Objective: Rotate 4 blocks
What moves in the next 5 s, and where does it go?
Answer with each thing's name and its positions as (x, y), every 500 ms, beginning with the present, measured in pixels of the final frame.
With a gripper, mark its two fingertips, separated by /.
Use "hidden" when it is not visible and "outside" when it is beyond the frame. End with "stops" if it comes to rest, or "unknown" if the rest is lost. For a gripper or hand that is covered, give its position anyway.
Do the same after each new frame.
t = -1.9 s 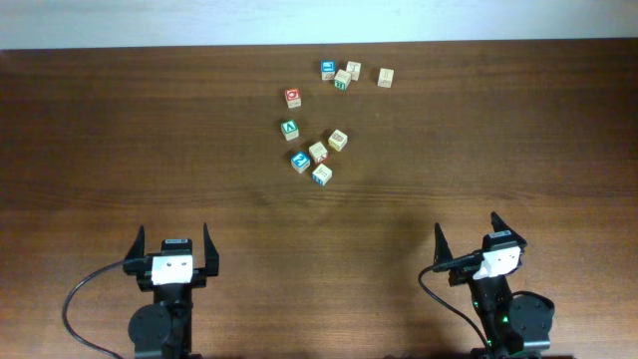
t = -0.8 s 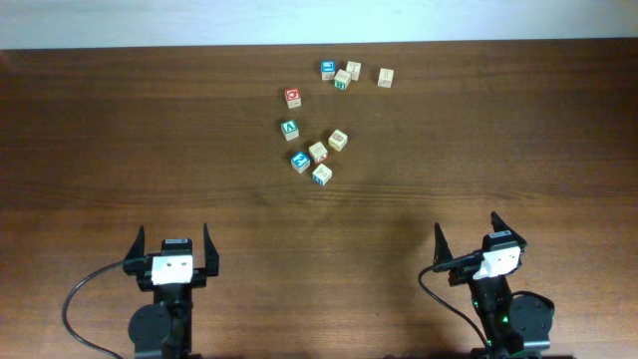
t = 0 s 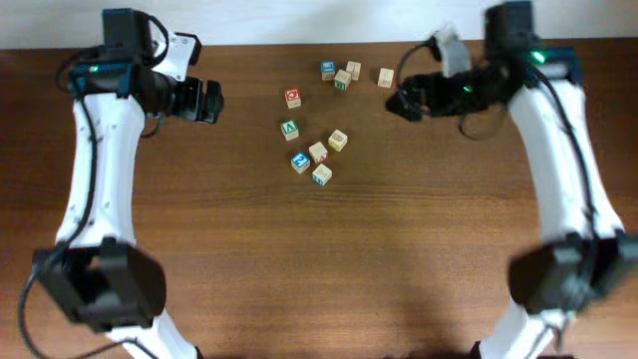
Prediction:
yellow-sided wooden block: (338, 140) (337, 142) hidden (375, 169) (395, 177) hidden hidden (400, 179) (400, 179) hidden hidden
blue-sided wooden block: (322, 175) (322, 175) (322, 175) (322, 175) (322, 175) (317, 181) (321, 186) (354, 183) (377, 180) stops
robot's left gripper: (174, 97)/(222, 104) (183, 104)/(228, 110) (183, 104)/(228, 110) (182, 101)/(227, 106) (182, 102)/(227, 107) (156, 113)/(203, 102) (151, 119)/(200, 105) stops
robot's right gripper: (384, 105)/(419, 100) (333, 134)/(352, 117) (329, 148)/(345, 134) (361, 161)/(373, 157) (385, 187)/(416, 183) (308, 162)/(327, 164) (307, 184)/(330, 181) (341, 189)/(354, 188) (371, 183)/(391, 182) (310, 135)/(335, 130) (312, 151)/(327, 146)

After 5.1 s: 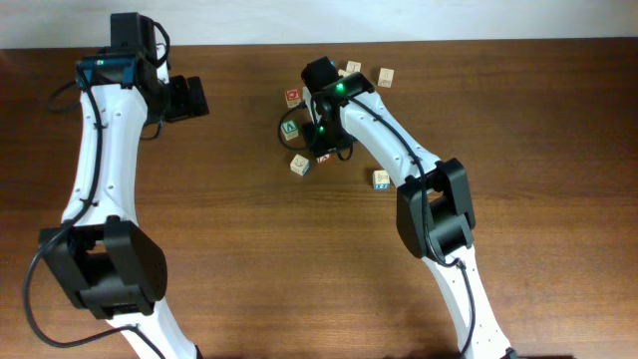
red-sided wooden block: (321, 154) (357, 175) (356, 174) (356, 174) (358, 171) (365, 163) (367, 168) (366, 182) stops
blue number 2 block: (300, 165) (300, 165) (300, 165) (306, 172) (323, 182) (341, 178) stops
robot's left gripper: (152, 121)/(200, 107) (152, 121)/(200, 108) (152, 120)/(200, 107) (151, 120)/(200, 107) (151, 121)/(200, 107) (151, 121)/(200, 108) (151, 121)/(200, 108) (151, 120)/(200, 107) (171, 117)/(218, 108) (197, 111)/(245, 106) (198, 112)/(246, 107)
robot's right gripper: (314, 152)/(327, 148) (351, 182)/(366, 181) (307, 134)/(322, 134) (297, 158)/(315, 160) (340, 175)/(358, 174) (354, 138)/(368, 138) (362, 161)/(374, 162) (361, 175)/(373, 174) (360, 102)/(376, 102) (378, 185)/(385, 184) (380, 184)/(388, 182)

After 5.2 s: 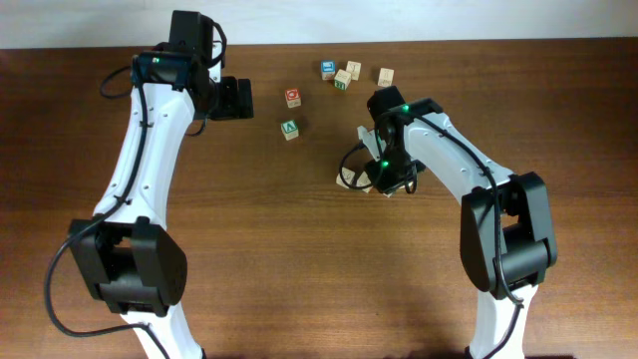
yellow-sided wooden block: hidden hidden hidden (403, 176) (403, 176) (399, 180) (394, 185) hidden hidden hidden (375, 181)
blue-sided wooden block: (388, 186) (388, 186) (376, 184) (364, 181) stops
red-sided wooden block: (366, 182) (366, 182) (358, 181) (350, 180) stops
blue number 2 block: (345, 177) (345, 177) (339, 177) (334, 177) stops
robot's right gripper: (383, 190)/(390, 187) (399, 184)/(400, 184) (395, 182)/(395, 182) (359, 173)/(362, 174) (414, 155)/(423, 157) (391, 173)/(398, 173) (409, 196)/(413, 197) (389, 184)/(394, 184) (374, 205)/(385, 206) (377, 205)/(386, 206) (377, 158)/(387, 159)

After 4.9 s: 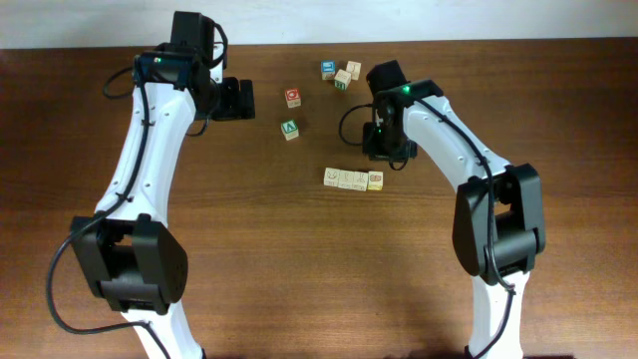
yellow-sided wooden block: (375, 181) (375, 181) (375, 182) (369, 181) (356, 178) (351, 178) stops
blue-sided wooden block: (360, 181) (360, 181) (360, 181) (355, 180) (342, 178) (336, 178) stops
red-sided wooden block: (346, 179) (346, 179) (346, 179) (341, 179) (328, 178) (322, 178) stops
blue number 2 block: (331, 177) (331, 177) (331, 177) (326, 177) (313, 177) (307, 177) stops
robot's left gripper: (200, 113)/(248, 107) (200, 113)/(248, 107) (224, 121)/(257, 117) (250, 131)/(280, 129) (260, 147)/(267, 145) (293, 166)/(293, 166) (306, 158)/(306, 158) (304, 161)/(304, 161) (309, 163)/(309, 163) (308, 165)/(308, 165) (296, 157)/(296, 157)
robot's right gripper: (375, 157)/(385, 157) (380, 170)/(389, 171) (417, 154)/(429, 158) (381, 184)/(383, 184) (362, 176)/(369, 178) (371, 176)/(371, 176) stops

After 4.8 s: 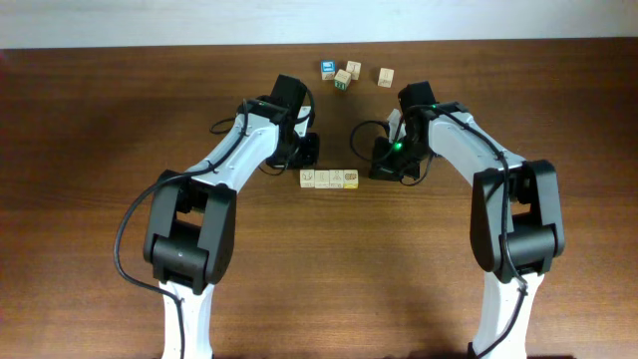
robot's left gripper: (309, 163)/(309, 163) (290, 166)/(290, 166) (301, 165)/(301, 165) (298, 171)/(298, 171) (291, 173)/(291, 173) (280, 170)/(280, 170) (299, 174)/(299, 174) (305, 176)/(305, 176) stops

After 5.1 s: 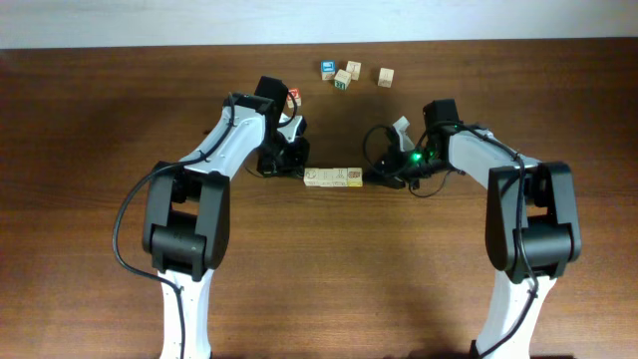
yellow-sided wooden block: (355, 177) (346, 172) (338, 165) (324, 161) (311, 157) stops
blue-sided wooden block: (340, 177) (331, 174) (324, 169) (316, 166) (309, 164) stops
red-sided wooden block: (325, 177) (317, 175) (311, 172) stops
blue number 2 block: (311, 177) (303, 176) (298, 175) (301, 176) (304, 176) (305, 176) (305, 176) (306, 176) stops
robot's left gripper: (306, 176)/(306, 176) (299, 175)/(299, 175) (293, 175)/(293, 175) (291, 177)/(291, 177) (299, 178)/(299, 178) (291, 178)/(291, 178) (264, 171)/(264, 171) (263, 171)/(263, 171) (263, 170)/(263, 170) (262, 170)/(262, 170) (216, 79)/(219, 79)
robot's right gripper: (364, 179)/(364, 179) (355, 173)/(355, 173) (345, 166)/(345, 166) (331, 160)/(331, 160) (314, 160)/(314, 160) (314, 158)/(314, 158) (307, 155)/(307, 155) (303, 154)/(308, 155) (303, 150)/(312, 151) (302, 141)/(314, 142) (397, 72)/(459, 67)

